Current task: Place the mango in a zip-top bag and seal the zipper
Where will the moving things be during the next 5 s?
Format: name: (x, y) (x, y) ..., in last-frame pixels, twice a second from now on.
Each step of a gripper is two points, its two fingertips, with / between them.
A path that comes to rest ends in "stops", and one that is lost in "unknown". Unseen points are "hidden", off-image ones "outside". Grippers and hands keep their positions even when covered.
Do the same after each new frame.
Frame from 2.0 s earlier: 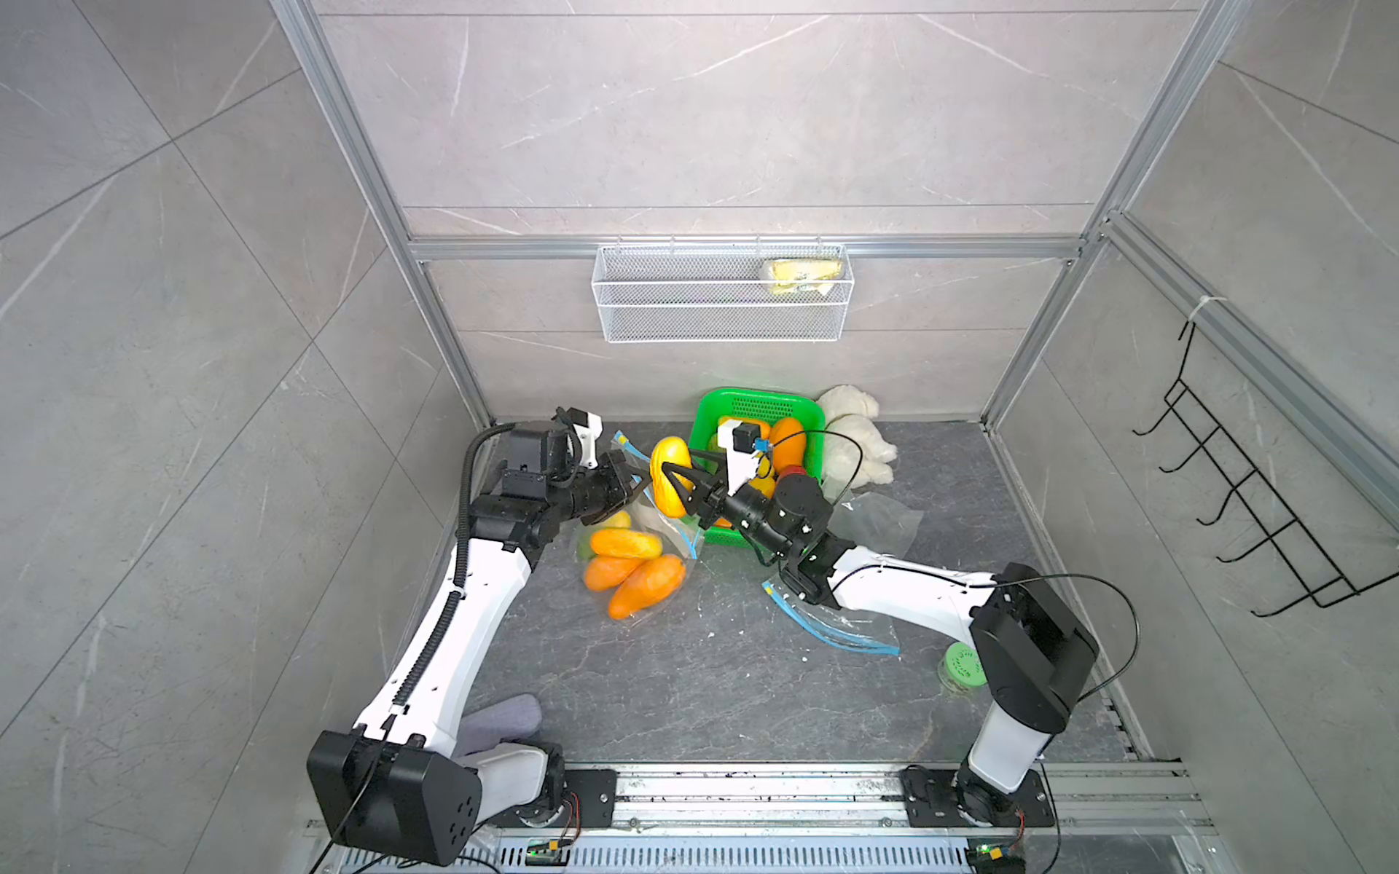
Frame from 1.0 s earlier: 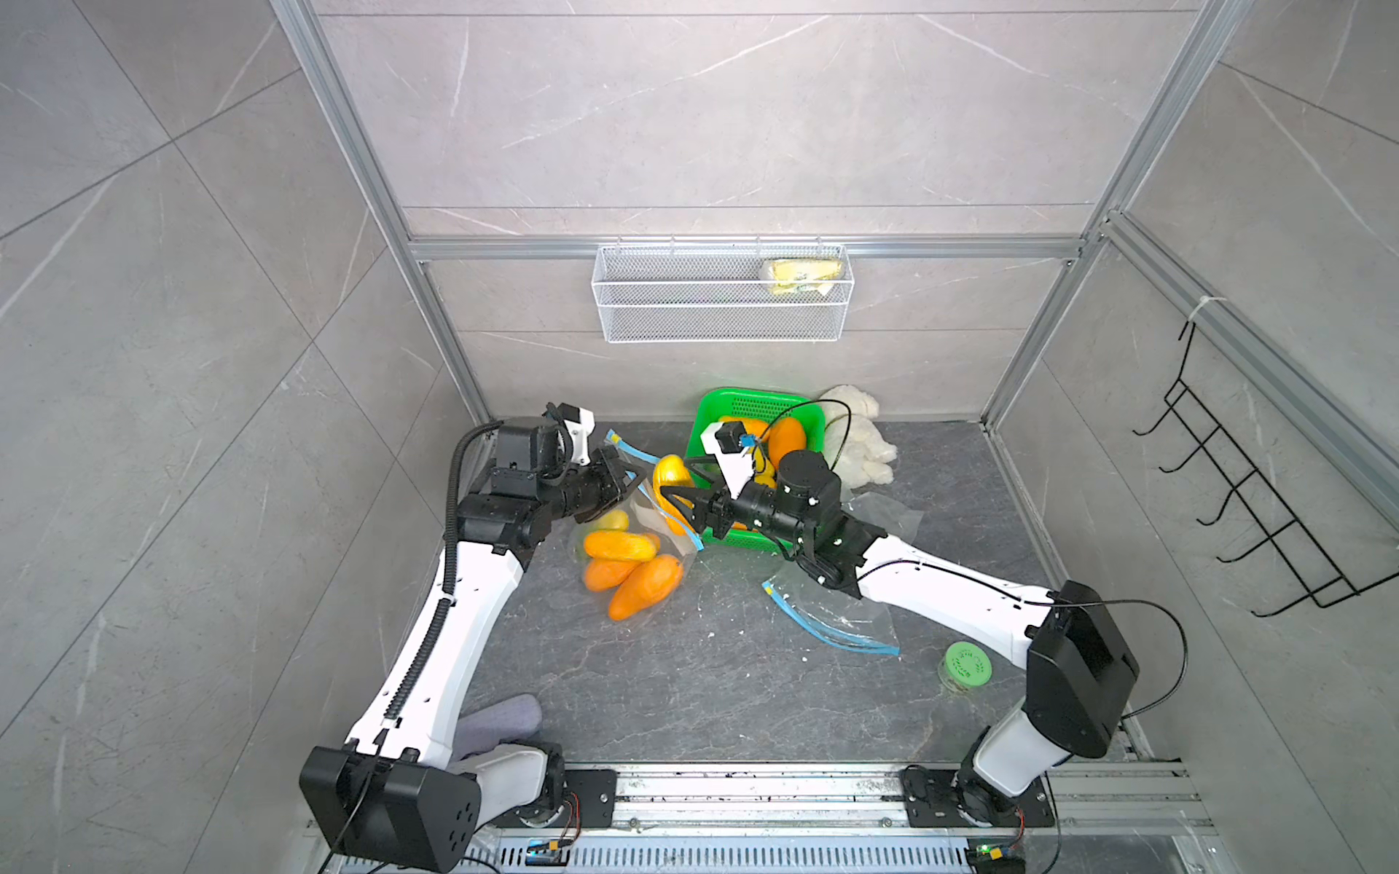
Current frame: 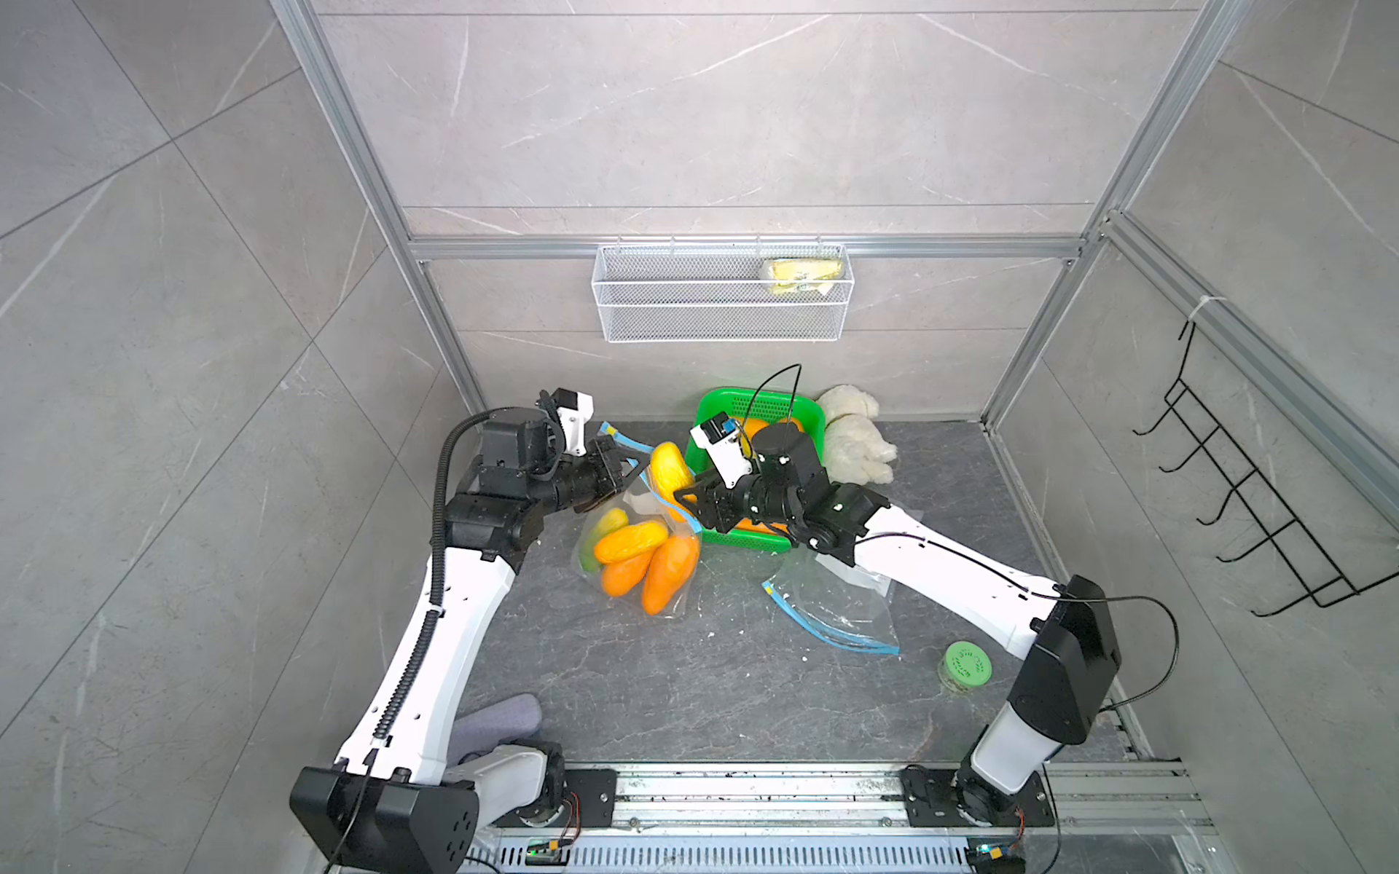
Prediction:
plump yellow mango: (671, 474) (673, 472) (664, 474) (662, 494) (637, 516) (622, 524) stops
robot's left gripper: (652, 459)/(652, 459) (653, 460)/(653, 460) (651, 461)/(652, 461) (641, 463)/(641, 463) (613, 452)/(613, 452) (628, 469)/(628, 469) stops
robot's right gripper: (676, 495)/(697, 480) (687, 490)/(707, 482) (689, 491)/(690, 491) (699, 475)/(700, 474) (685, 488)/(689, 486) (726, 439)/(764, 433) (721, 443)/(754, 432) (742, 482)/(766, 472) (742, 461)/(762, 455) (739, 464)/(766, 457) (745, 471)/(759, 467)

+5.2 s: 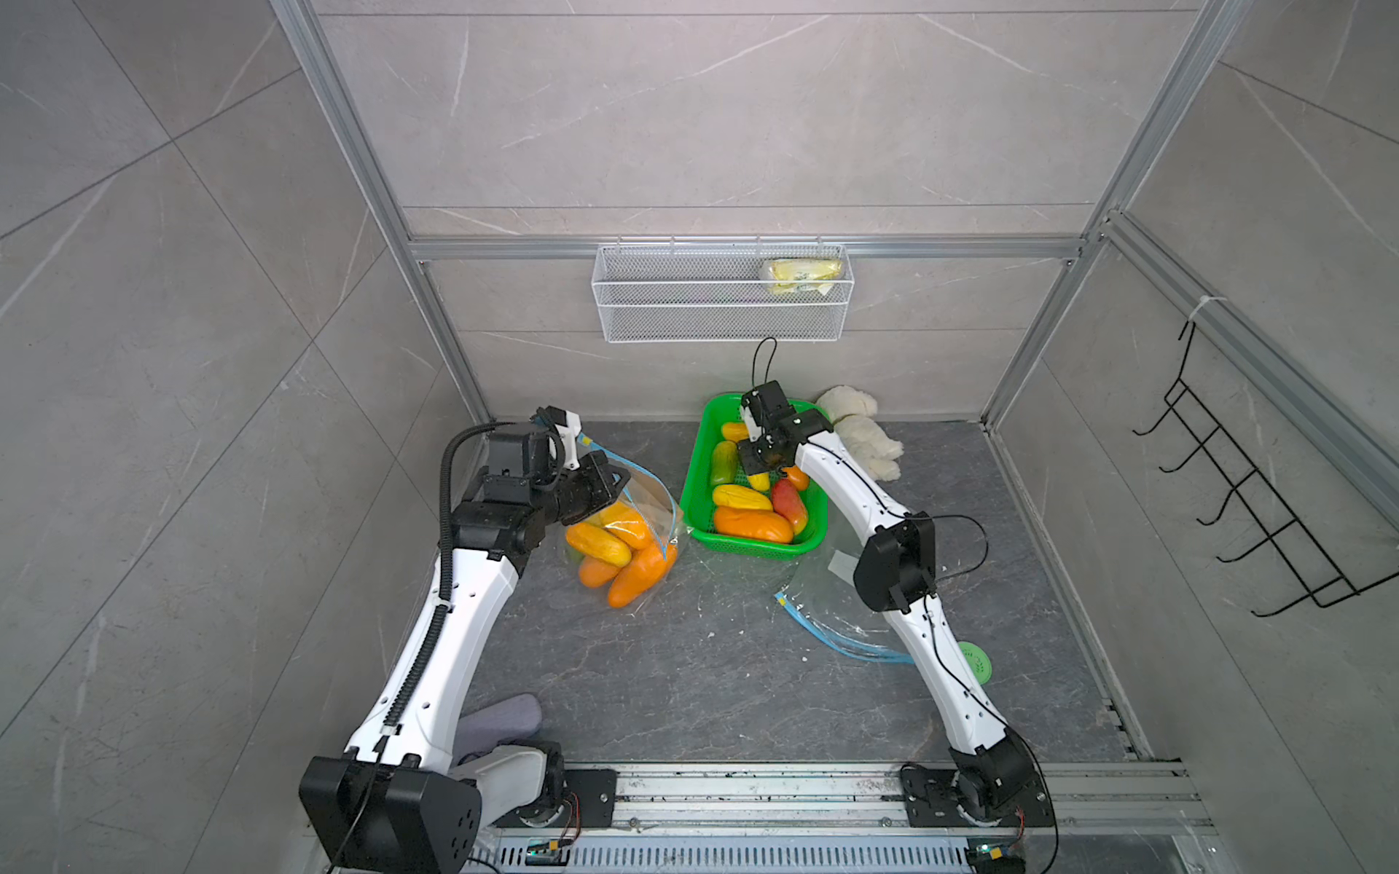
slender yellow mango: (759, 472) (698, 476) (660, 481) (657, 489) (654, 490) (649, 482) (644, 474) (641, 491) (637, 494) (649, 496) (651, 498)
robot's right gripper: (745, 461)/(760, 457) (699, 428)/(712, 420) (654, 481)/(664, 470) (653, 490)/(666, 479) (649, 515)/(667, 489) (649, 511)/(659, 492) (645, 487)/(656, 469) (645, 522)/(652, 503) (629, 517)/(649, 485) (656, 495)/(683, 467) (668, 493)/(684, 486)

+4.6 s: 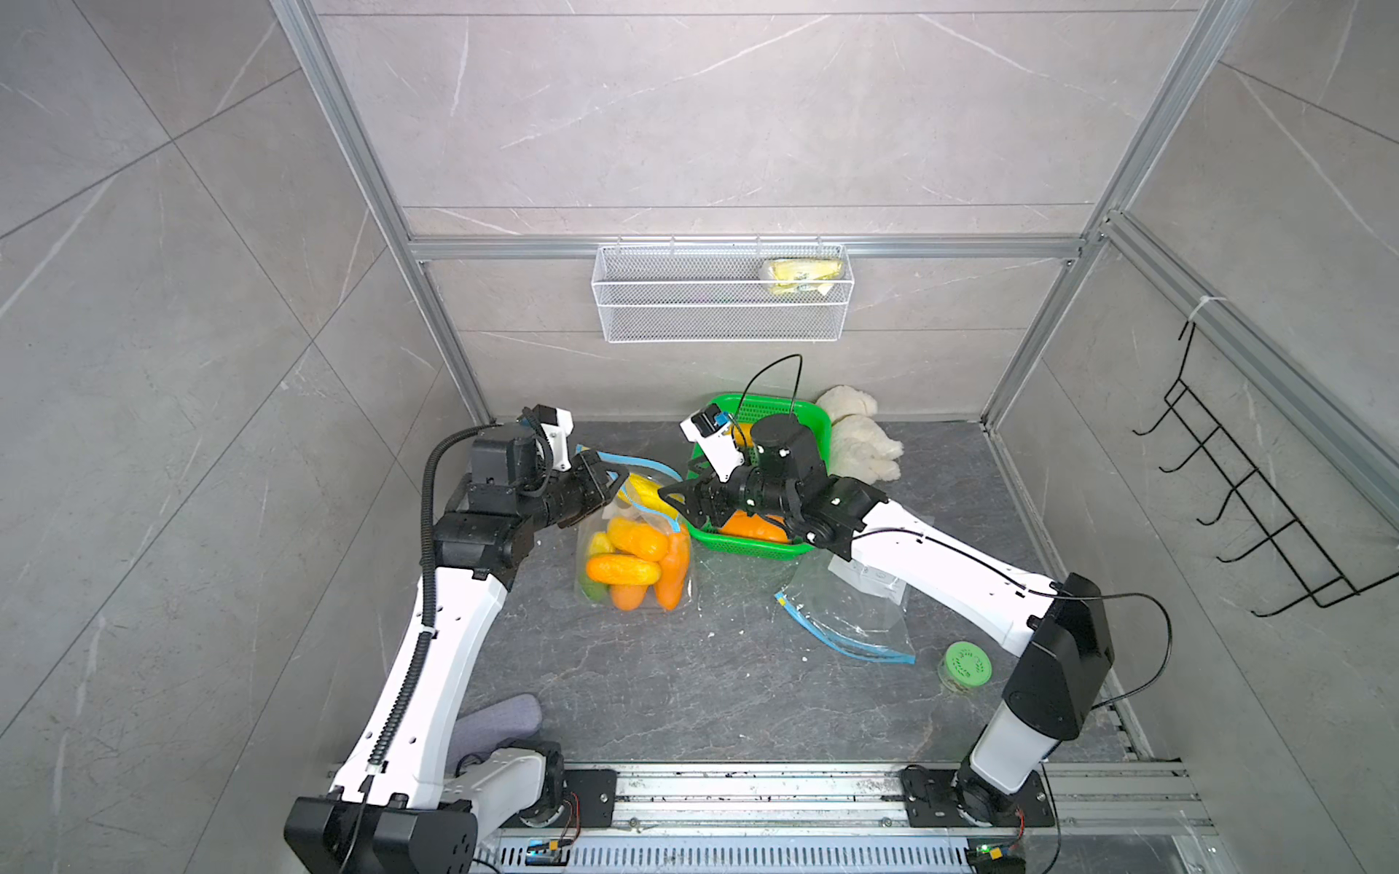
plump yellow mango: (638, 538) (632, 540) (641, 543) (657, 545) (673, 552) stops
slender yellow mango: (651, 496) (651, 498) (662, 506) (679, 517) (696, 525) (708, 531) (708, 531) (703, 530) stops
clear zip-top bag of mangoes: (634, 535) (627, 535) (642, 535) (664, 532) (685, 537) stops
robot's left gripper: (631, 470)/(631, 470) (632, 469)/(632, 469) (599, 476)/(635, 457) (560, 469)/(608, 472) (614, 469)/(642, 493) (631, 471)/(650, 495) (654, 480)/(655, 480) (656, 483)/(656, 483) stops
robot's right gripper: (660, 492)/(688, 466) (669, 494)/(679, 489) (679, 479)/(680, 479) (703, 483)/(703, 483) (731, 492)/(732, 491) (738, 496)/(739, 495) (738, 494)/(739, 493) (721, 466)/(732, 447) (654, 482)/(658, 469) (650, 475)/(654, 464) (653, 479)/(655, 476)

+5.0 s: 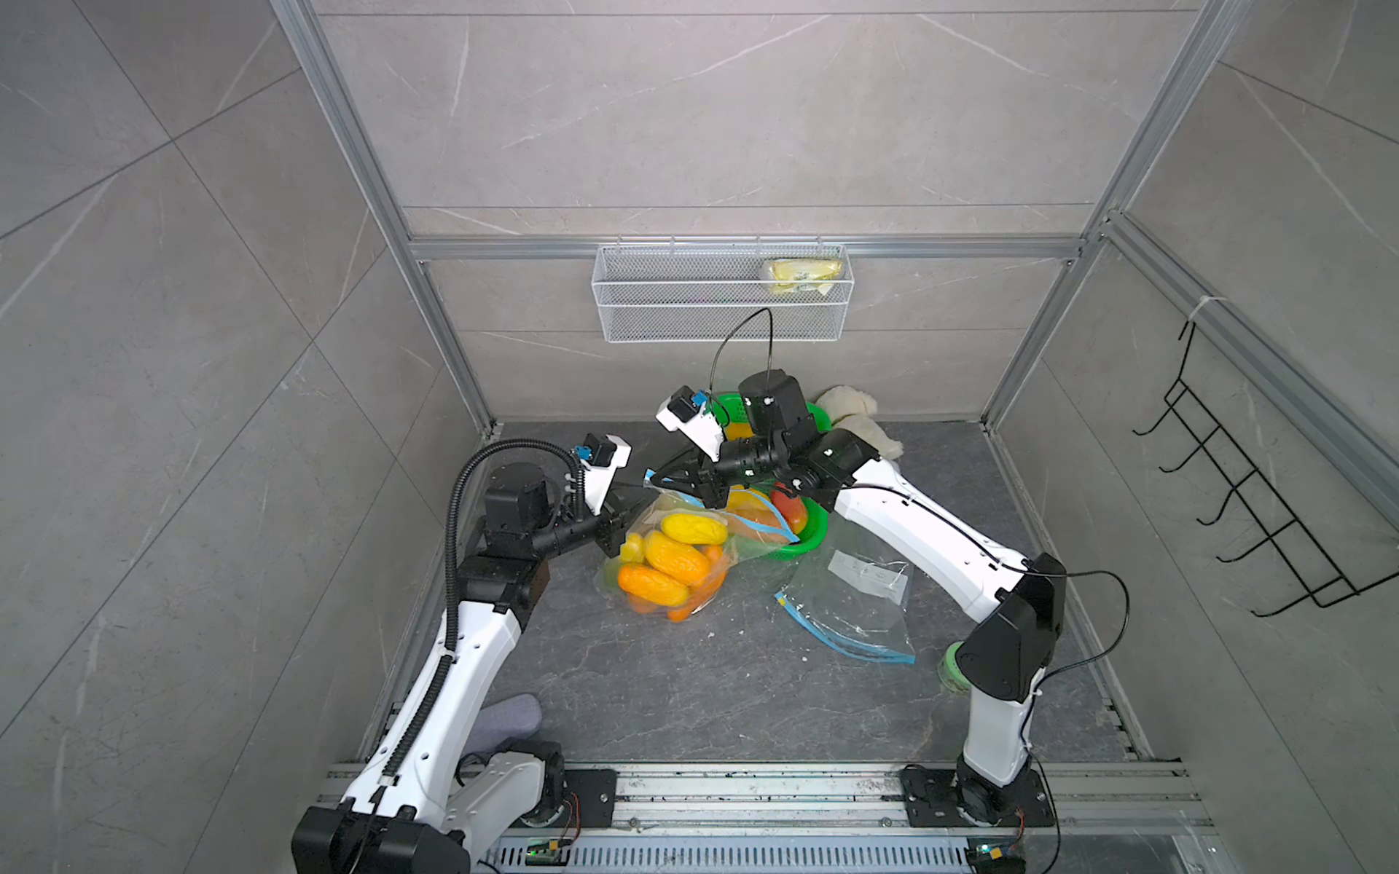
robot's left gripper: (659, 494)/(659, 494) (667, 484)/(669, 488) (661, 483)/(661, 484) (639, 461)/(647, 468) (664, 468)/(669, 482) (671, 483)/(672, 492) (683, 488)/(684, 497) (674, 473)/(678, 491) (681, 471)/(684, 487) (693, 483)/(693, 483) (674, 473)/(674, 473)
robot's right gripper: (654, 480)/(655, 476) (662, 476)/(663, 472) (671, 478)/(672, 475) (687, 475)/(688, 472) (683, 479)/(684, 476) (683, 481)/(683, 478) (684, 483)/(685, 480) (684, 483)/(685, 480) (684, 483)/(684, 480) (687, 480)/(688, 477) (691, 472)/(693, 469)

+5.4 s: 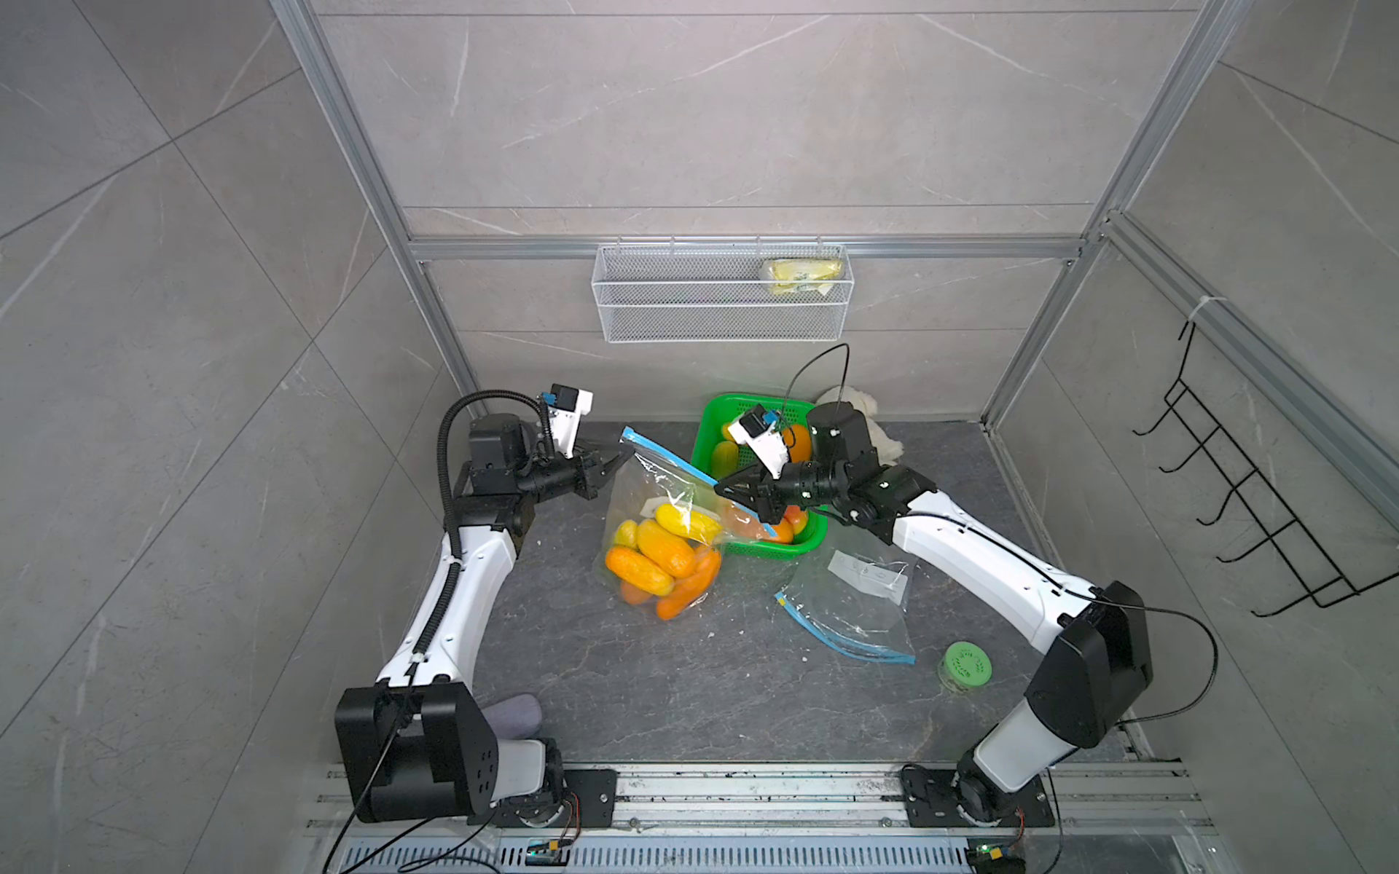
plump yellow mango: (667, 548) (643, 538) (533, 472) (537, 459) (577, 452) (549, 439) (551, 433) (530, 433) stops
slender yellow mango: (689, 522) (665, 511) (542, 444) (537, 433) (577, 428) stops
clear zip-top bag of mangoes: (673, 524) (650, 513) (544, 448) (538, 442) (568, 439) (553, 441) stops
clear zip-top bag with white label: (857, 583) (857, 583) (857, 583) (857, 583) (857, 583) (857, 581) (861, 572) (860, 571) (859, 570) (839, 569) (758, 546)
robot's left gripper: (632, 449)/(632, 449) (590, 438)/(590, 438) (508, 376)/(508, 376) (527, 372)/(527, 372) (532, 373)/(537, 370) (512, 403)/(559, 378) (569, 466)/(607, 445) (633, 527)/(667, 511) (642, 534)/(675, 518) (670, 540)/(697, 534) (704, 517)/(729, 549)
robot's right gripper: (718, 488)/(719, 486) (731, 495)/(733, 492) (737, 508)/(761, 486) (795, 588)/(835, 560) (820, 655)/(842, 604) (828, 662)/(843, 606) (830, 626)/(837, 608) (820, 641)/(835, 599) (824, 619)/(827, 610) (809, 564)/(810, 563) (714, 489)/(715, 488)

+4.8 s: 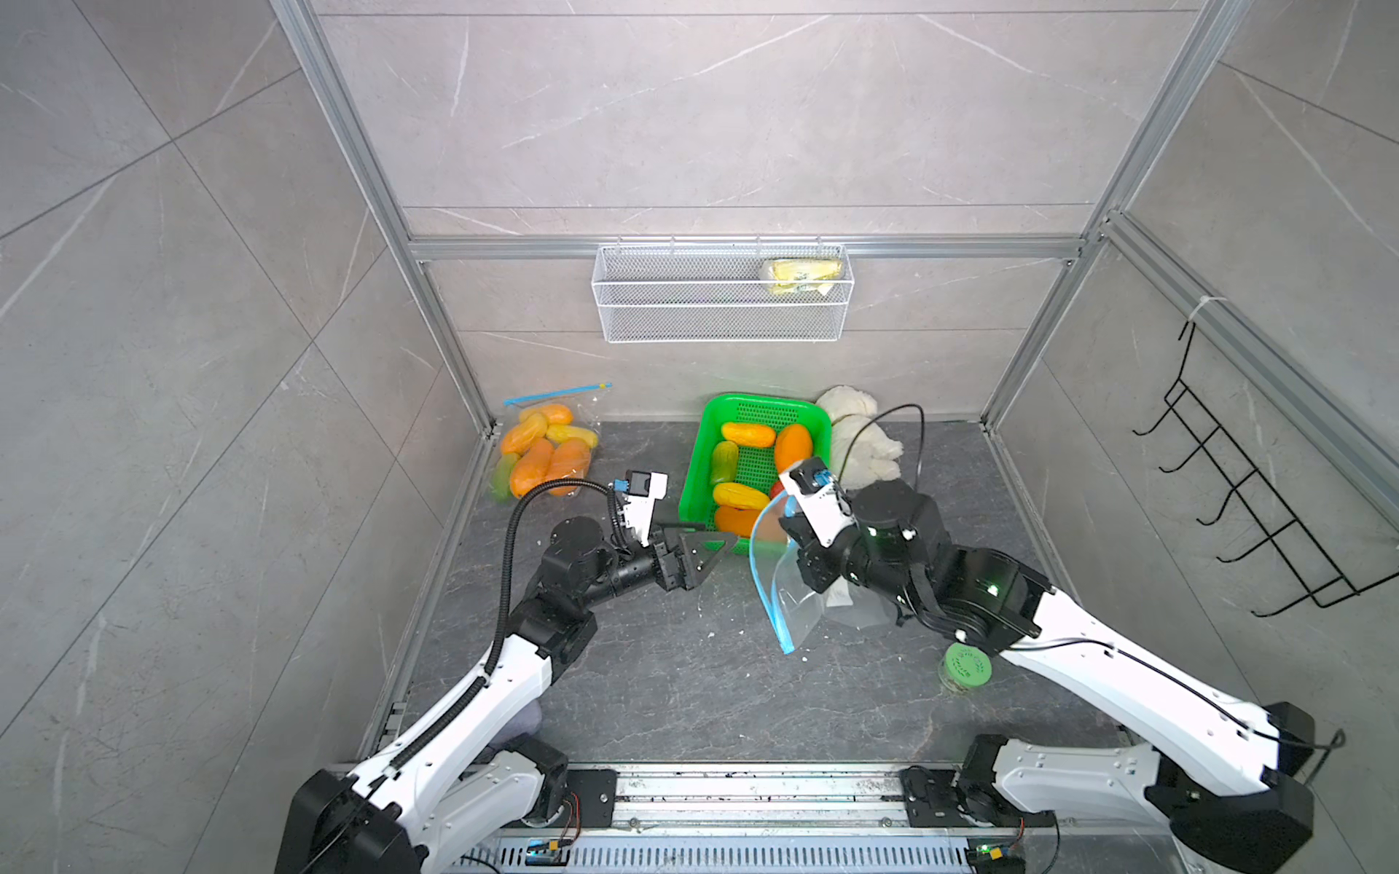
golden yellow mango: (743, 498) hidden hidden hidden (743, 498) (743, 498) (742, 498) (740, 497) (732, 450) (685, 452) (656, 509)
clear zip-top bag with white label: (809, 570) (681, 509) (633, 492) (641, 508) (650, 516) (658, 518) (658, 517) (657, 513) (661, 500) (654, 499) (641, 502)
robot's left gripper: (709, 529)/(733, 547) (648, 511)/(683, 531) (635, 513)/(659, 516) (643, 523)/(650, 523) (646, 509)/(646, 509) (657, 515)/(657, 515) (657, 507)/(657, 507) (658, 495)/(658, 495) (656, 487)/(656, 486) (661, 478)/(661, 478) (640, 461)/(640, 461)
robot's right gripper: (780, 520)/(781, 519) (661, 474)/(662, 473) (638, 498)/(639, 496) (647, 497)/(648, 496) (686, 498)/(703, 484) (738, 522)/(765, 493) (729, 503)/(751, 479) (730, 498)/(741, 485) (730, 457)/(745, 445) (667, 458)/(680, 443) (663, 464)/(684, 443)

